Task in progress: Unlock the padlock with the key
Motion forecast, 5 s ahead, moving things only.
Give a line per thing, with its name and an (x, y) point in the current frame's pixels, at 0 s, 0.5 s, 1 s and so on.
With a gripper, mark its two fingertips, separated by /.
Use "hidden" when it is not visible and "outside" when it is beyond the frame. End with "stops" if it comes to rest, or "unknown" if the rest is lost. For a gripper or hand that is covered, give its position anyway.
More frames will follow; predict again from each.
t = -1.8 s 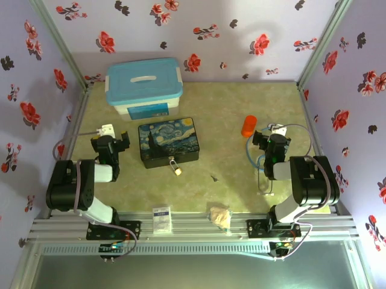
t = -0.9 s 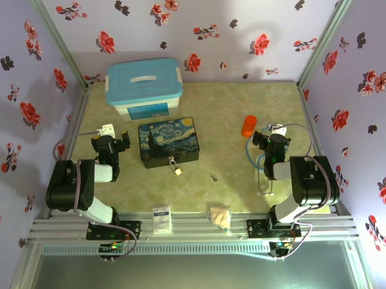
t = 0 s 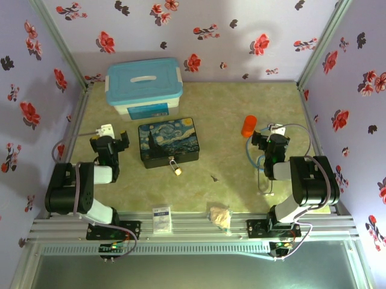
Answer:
small metal key: (214, 178) (214, 178) (214, 178) hidden hidden (212, 178) (213, 177) (210, 171) (206, 165) (204, 162) (204, 161)
robot's left gripper: (100, 136)/(121, 132) (90, 128)/(111, 118) (139, 134)/(155, 129) (168, 157)/(185, 155) (165, 162)/(180, 161) (161, 164)/(177, 162) (172, 164)/(185, 164) (192, 164)/(200, 163) (199, 163)/(202, 162) (202, 161)/(203, 161) (200, 157)/(202, 157)
robot's right gripper: (260, 132)/(280, 136) (265, 120)/(286, 127) (238, 143)/(255, 147) (212, 175)/(219, 174) (214, 179)/(220, 178) (217, 178)/(217, 178) (216, 176)/(216, 176) (209, 167)/(209, 167) (206, 161)/(206, 161) stops

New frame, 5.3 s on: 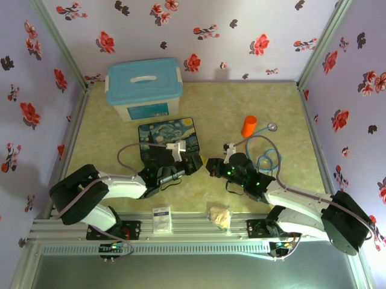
small metal key: (204, 161) hidden hidden hidden (193, 159) (193, 159) (193, 159) (194, 157) (194, 152) stops
robot's left gripper: (201, 159)/(204, 158) (199, 160)/(206, 156) (198, 160)/(200, 148) (199, 161)/(198, 150) (194, 160)/(194, 153) (194, 159)/(194, 155) (193, 158)/(193, 156) (191, 153)/(191, 153) (194, 142)/(194, 142) (194, 143)/(194, 143) (192, 143)/(197, 145)
robot's right gripper: (206, 161)/(206, 161) (207, 159)/(207, 159) (198, 158)/(198, 158) (191, 159)/(191, 159) (194, 159)/(194, 159) (194, 160)/(194, 160) (195, 161)/(195, 161) (201, 155)/(207, 156) (197, 151)/(198, 149) (193, 153)/(194, 151) (197, 153)/(197, 153)

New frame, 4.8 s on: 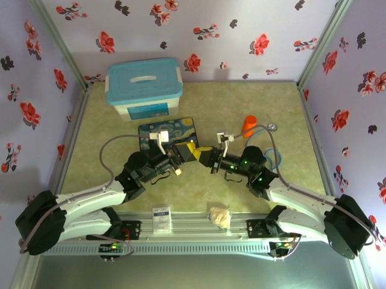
small metal key: (192, 151) (196, 155) (195, 156) (190, 152) (190, 151) (193, 148) hidden (180, 154) stops
robot's left gripper: (194, 144)/(195, 144) (186, 144)/(193, 143) (186, 152)/(191, 146) (190, 150)/(192, 146) (190, 149)/(191, 147) (190, 156)/(191, 145) (186, 151)/(184, 141) (183, 150)/(181, 143) (180, 150)/(179, 145) (177, 155)/(179, 147) (181, 153)/(183, 145)
robot's right gripper: (195, 151)/(195, 151) (198, 157)/(198, 157) (198, 154)/(198, 154) (191, 150)/(191, 150) (192, 149)/(192, 149) (193, 146)/(193, 146) (180, 151)/(180, 151) (183, 153)/(183, 153) (185, 153)/(185, 153) (185, 155)/(185, 155) (179, 155)/(179, 155)

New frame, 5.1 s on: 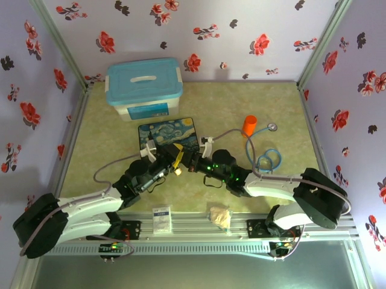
small metal key: (180, 155) (182, 154) (182, 155) (180, 158) (179, 158) (179, 158) (176, 149) (176, 149) (176, 147) (176, 147) (177, 150)
robot's left gripper: (181, 154)/(182, 146) (181, 153)/(182, 149) (181, 158)/(184, 152) (180, 156)/(183, 152) (181, 155)/(182, 154) (181, 153)/(181, 153) (179, 139)/(179, 139) (178, 138)/(178, 138) (178, 140)/(178, 140) (173, 140)/(176, 139) (178, 144)/(179, 144)
robot's right gripper: (180, 155)/(180, 155) (186, 155)/(186, 155) (186, 156)/(186, 156) (182, 160)/(182, 160) (182, 161)/(182, 161) (181, 159)/(189, 160) (179, 150)/(180, 149) (179, 149)/(180, 149) (178, 148)/(179, 148) (180, 148)/(180, 148) (180, 151)/(180, 151)

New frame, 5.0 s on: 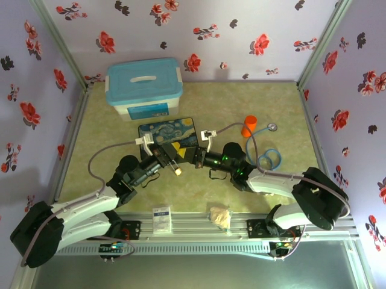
small metal key: (177, 150) (176, 152) (175, 151) (178, 152) (188, 159) (191, 161) (195, 163) (193, 169) (190, 173) (187, 176) (184, 178)
robot's left gripper: (178, 144)/(179, 144) (178, 145)/(178, 145) (177, 144)/(177, 144) (170, 146)/(174, 142) (161, 170)/(172, 166) (166, 171)/(177, 168) (176, 167)/(182, 166) (178, 168)/(179, 168) stops
robot's right gripper: (180, 151)/(180, 151) (178, 153)/(182, 152) (177, 151)/(177, 151) (182, 152)/(182, 152) (191, 160)/(191, 160) (195, 164)/(195, 164) (197, 165)/(197, 165) (196, 171)/(196, 171) (188, 175)/(188, 175) (188, 178)/(188, 178) (186, 181)/(186, 181)

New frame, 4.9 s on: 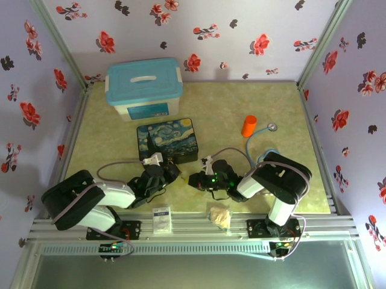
small metal key: (184, 179) (182, 176) (183, 173) (183, 171) (184, 170) (184, 169) (186, 170) (188, 170) (191, 170) (190, 168) (188, 166)
brass padlock: (176, 169) (176, 169) (177, 166) (177, 164) (177, 163) (178, 162) (179, 162) (181, 162) stops
Starry Night tin box: (168, 143) (168, 143) (167, 141) (169, 141) (170, 141) (171, 141) (172, 140) (174, 141) stops
robot's left gripper: (177, 168)/(179, 167) (177, 168)/(179, 167) (177, 166)/(178, 165) (179, 163)/(179, 162) (179, 162)/(180, 161) (179, 162)/(179, 162) (181, 162)/(182, 161) (183, 161)/(184, 160) stops
robot's right gripper: (186, 181)/(186, 181) (185, 178)/(185, 178) (184, 175)/(184, 175) (187, 171)/(187, 171) (187, 170)/(187, 170) (186, 171)/(186, 171) (187, 172)/(187, 172) (191, 171)/(191, 171) (193, 171)/(193, 171) (192, 168)/(192, 168) (193, 167)/(193, 167)

